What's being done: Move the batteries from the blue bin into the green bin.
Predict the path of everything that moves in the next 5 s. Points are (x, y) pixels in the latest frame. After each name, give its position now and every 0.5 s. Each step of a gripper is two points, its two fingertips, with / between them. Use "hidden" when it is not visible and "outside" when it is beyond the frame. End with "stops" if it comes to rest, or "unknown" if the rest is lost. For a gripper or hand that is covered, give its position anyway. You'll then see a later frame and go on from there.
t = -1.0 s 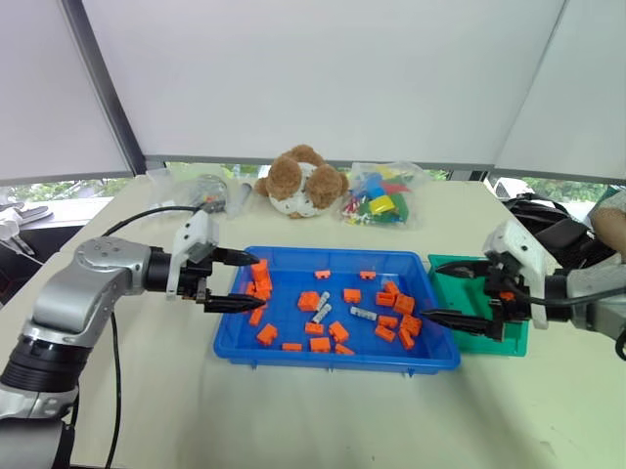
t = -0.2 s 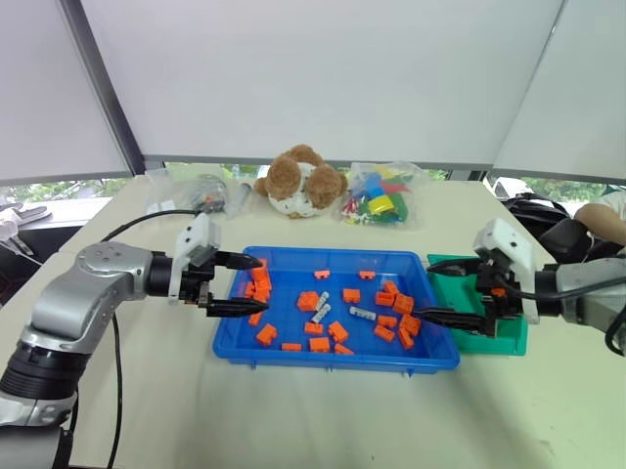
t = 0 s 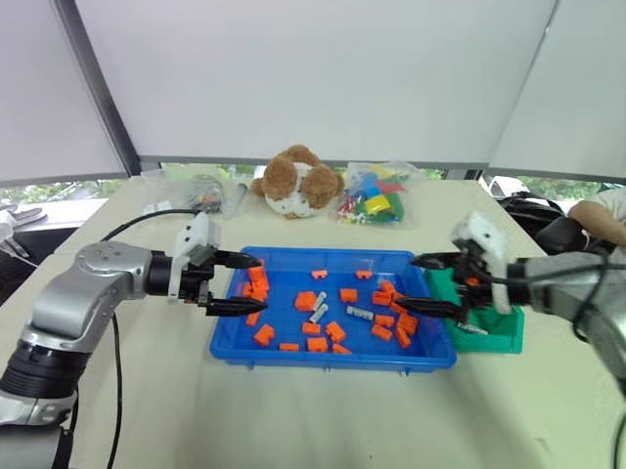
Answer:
gray battery: (319, 301) (323, 299) hidden hidden hidden (314, 299) (316, 298) (343, 277) (422, 261) (482, 286) hidden
gray battery: (318, 313) (322, 312) hidden (316, 313) hidden (312, 313) hidden (329, 313) (331, 313) (334, 313) (336, 314)
large orange block: (305, 301) (309, 299) (307, 299) (284, 300) (281, 304) (278, 304) (280, 304) (282, 303) (285, 303) stops
left gripper: (262, 263)/(269, 306) (253, 262)/(261, 303) (253, 270)/(261, 313) (255, 270)/(263, 313) (257, 271)/(265, 314) (258, 269)/(267, 312) (259, 268)/(268, 311) (260, 268)/(269, 311) (264, 270)/(273, 313) (268, 273)/(275, 316) (267, 275)/(272, 319)
right gripper: (409, 262)/(393, 301) (320, 278)/(303, 308) (313, 287)/(296, 315) (291, 289)/(277, 308) (281, 283)/(265, 316) (318, 280)/(304, 311) (313, 281)/(298, 311) (345, 268)/(330, 285) (428, 250)/(407, 267) (460, 274)/(435, 294) (388, 275)/(367, 302)

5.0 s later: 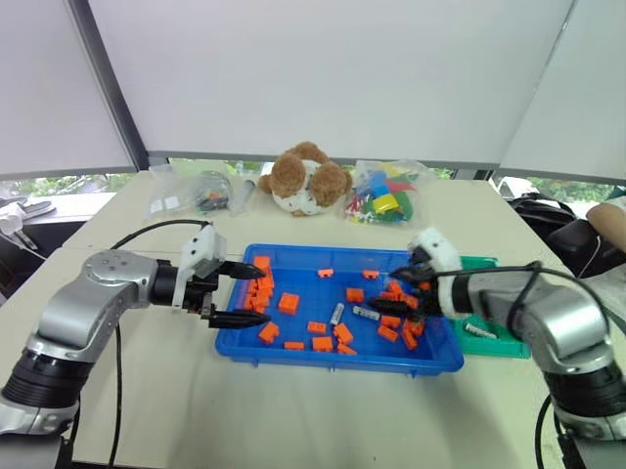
gray battery: (336, 314) (335, 313) (334, 314) (371, 273) (449, 255) (463, 303) (464, 304) hidden hidden (463, 305) (460, 304)
gray battery: (366, 313) (363, 312) (363, 312) (365, 314) (362, 313) (364, 314) (364, 314) (364, 314) (364, 314) (420, 271) (462, 263)
right gripper: (388, 275)/(367, 302) (346, 298)/(331, 330) (342, 299)/(328, 330) (380, 261)/(363, 286) (457, 246)/(435, 265) (483, 262)/(455, 288) (424, 254)/(407, 290) (373, 289)/(362, 325) (370, 304)/(361, 324) (428, 266)/(420, 278) (471, 262)/(462, 271)

